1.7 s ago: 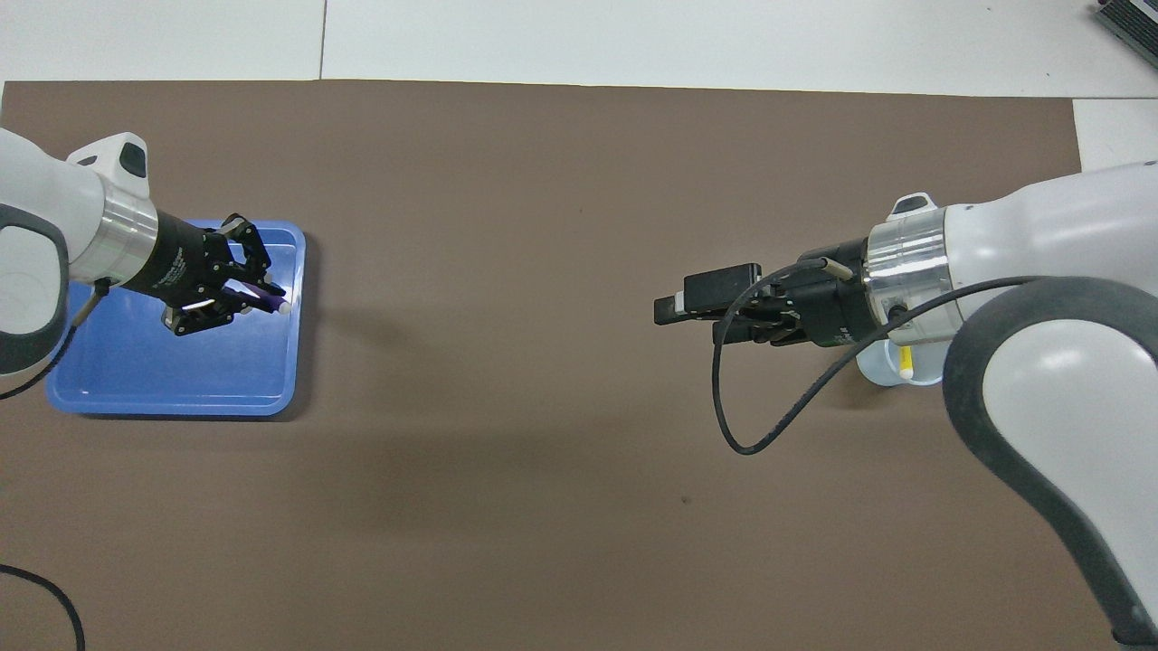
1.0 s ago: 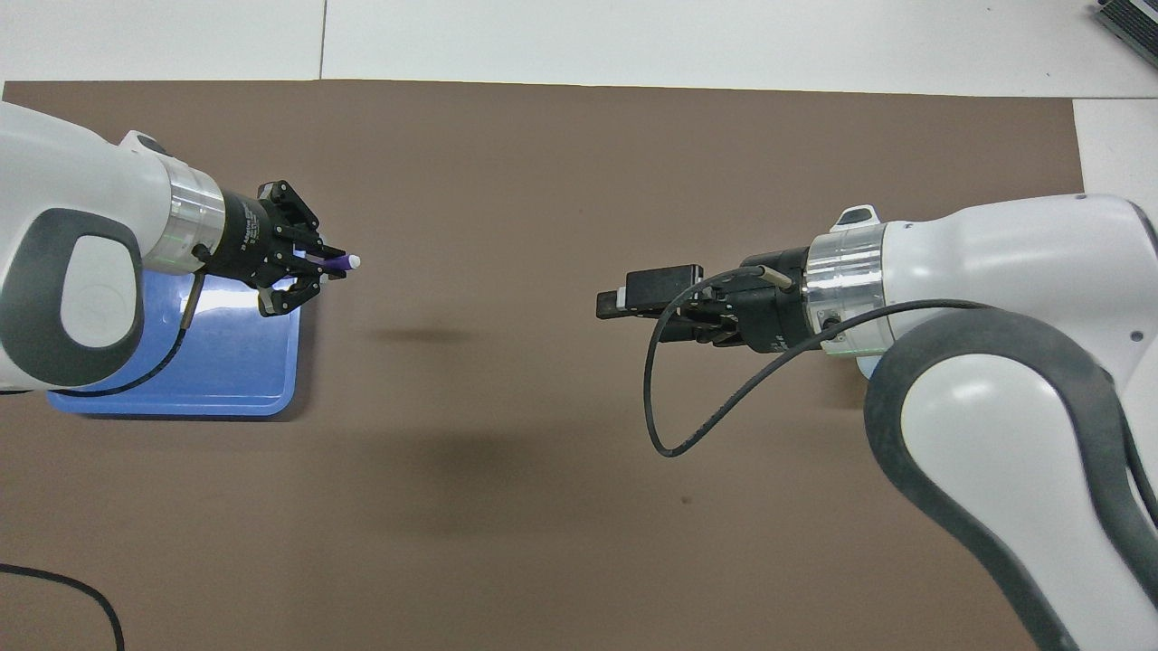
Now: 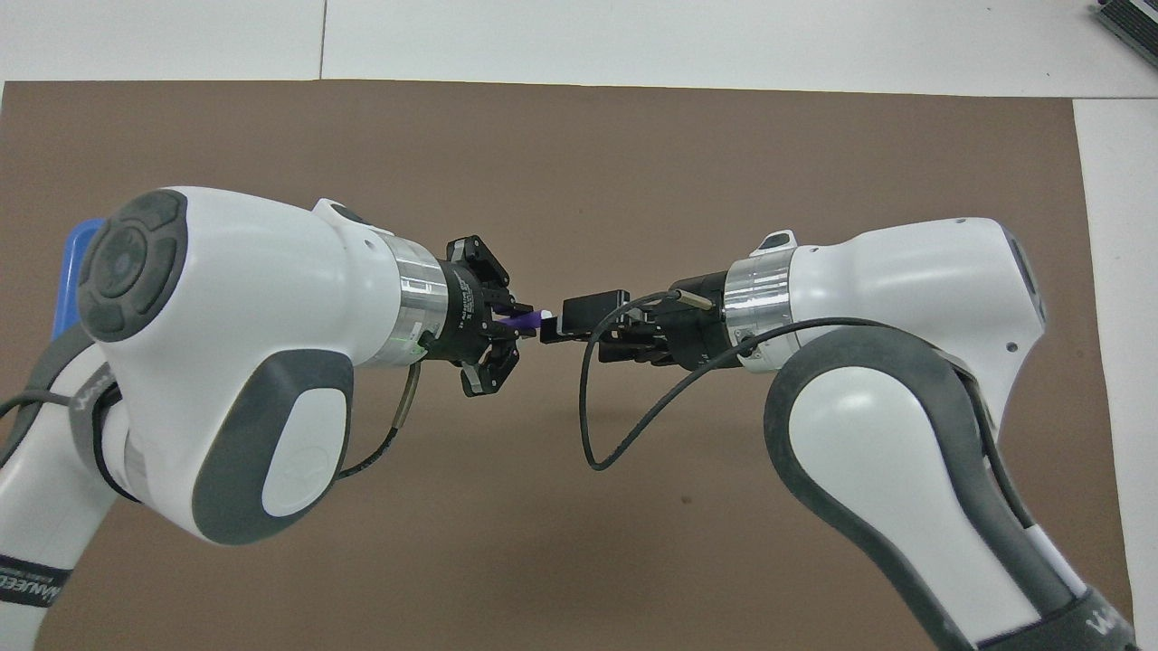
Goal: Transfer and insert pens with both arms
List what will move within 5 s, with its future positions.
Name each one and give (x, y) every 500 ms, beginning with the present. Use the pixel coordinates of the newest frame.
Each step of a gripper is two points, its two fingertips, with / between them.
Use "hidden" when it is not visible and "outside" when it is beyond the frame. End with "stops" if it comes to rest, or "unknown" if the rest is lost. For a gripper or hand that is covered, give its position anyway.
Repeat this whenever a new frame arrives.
purple pen: (503, 325) (531, 334) (547, 339) (553, 341) (560, 343) (563, 344) (570, 355) (605, 370) (715, 364) (817, 359) (914, 342)
robot's left gripper: (521, 310)/(524, 327) (550, 330)/(552, 347) (554, 336)/(556, 353) (557, 336)/(559, 353) (560, 335)/(562, 352) (562, 333)/(565, 351) (561, 328)/(565, 379) (451, 271)/(458, 363) (264, 245)/(253, 336) (182, 248)/(149, 333) (164, 239)/(122, 320)
robot's right gripper: (601, 351)/(549, 332) (592, 350)/(551, 335) (581, 346)/(556, 337) (583, 345)/(558, 336) (581, 341)/(569, 336) (583, 339)/(572, 335) (585, 344)/(573, 340) (649, 353)/(637, 351) (756, 347)/(742, 348) (853, 342)/(836, 344) (956, 324)/(939, 328)

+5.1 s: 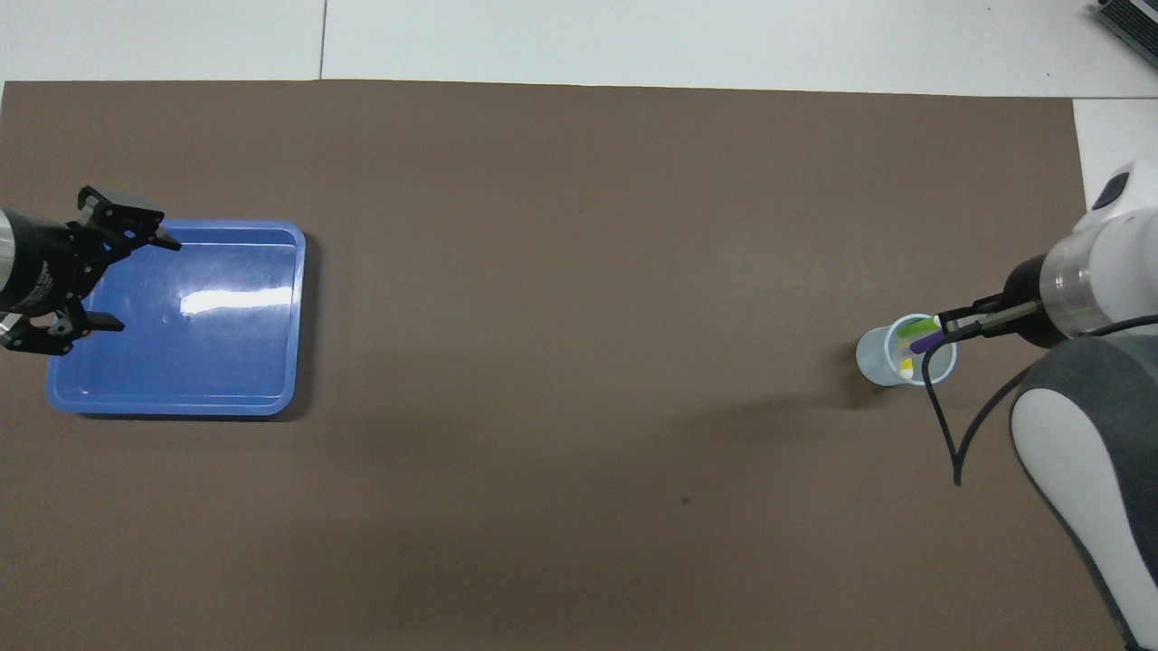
purple pen: (928, 340) (950, 335) (939, 336) (924, 340) (911, 341) (901, 344) (897, 349) (896, 359) stops
green pen: (917, 329) (917, 329) (917, 329) (917, 329) (920, 332) (932, 344) (930, 351) stops
robot's left gripper: (167, 242)/(115, 317) (171, 264)/(92, 308) (160, 300)/(65, 318) (164, 331)/(66, 345) (172, 306)/(78, 319) (184, 311)/(92, 325) (161, 315)/(65, 330) stops
robot's right gripper: (966, 323)/(949, 327) (989, 317)/(973, 321) (973, 320)/(958, 324) (959, 325)/(944, 328) (946, 321)/(932, 324) (941, 322)/(926, 325) (971, 317)/(908, 329) (999, 313)/(924, 327) (1030, 297)/(949, 312) (1063, 281)/(975, 296) (1058, 269)/(972, 280)

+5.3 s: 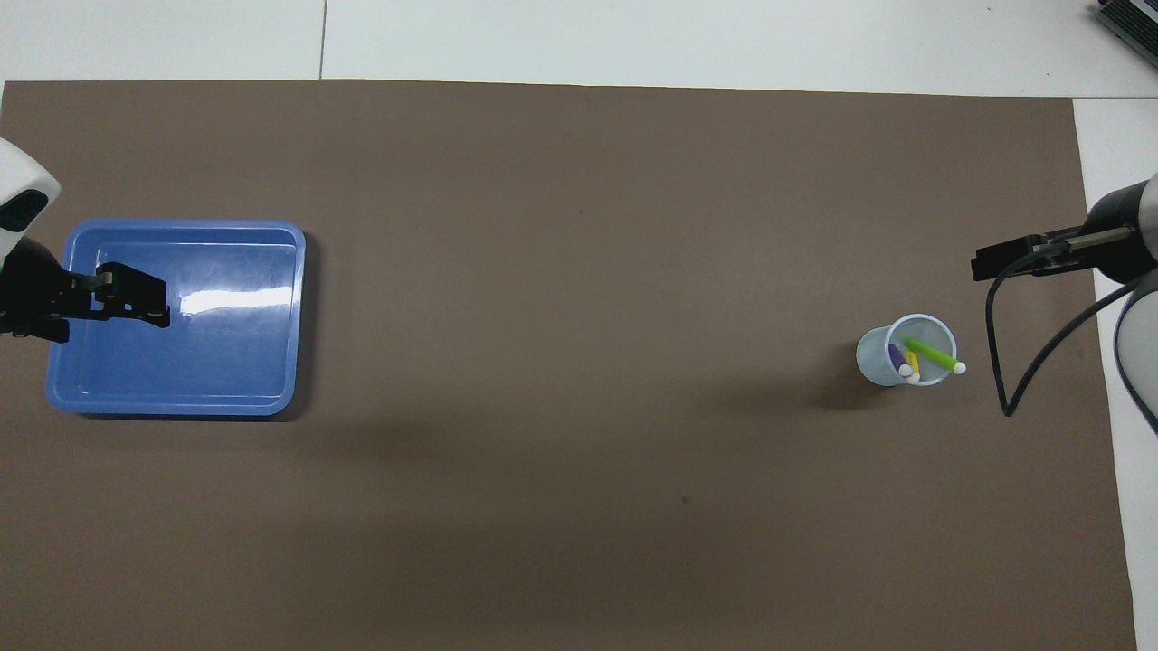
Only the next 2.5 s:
robot's right gripper: (1067, 259)/(979, 270) (1088, 252)/(996, 263) (1117, 280)/(1023, 289) (1131, 302)/(1034, 311) (1130, 316)/(1035, 324) (1128, 318)/(1033, 327)

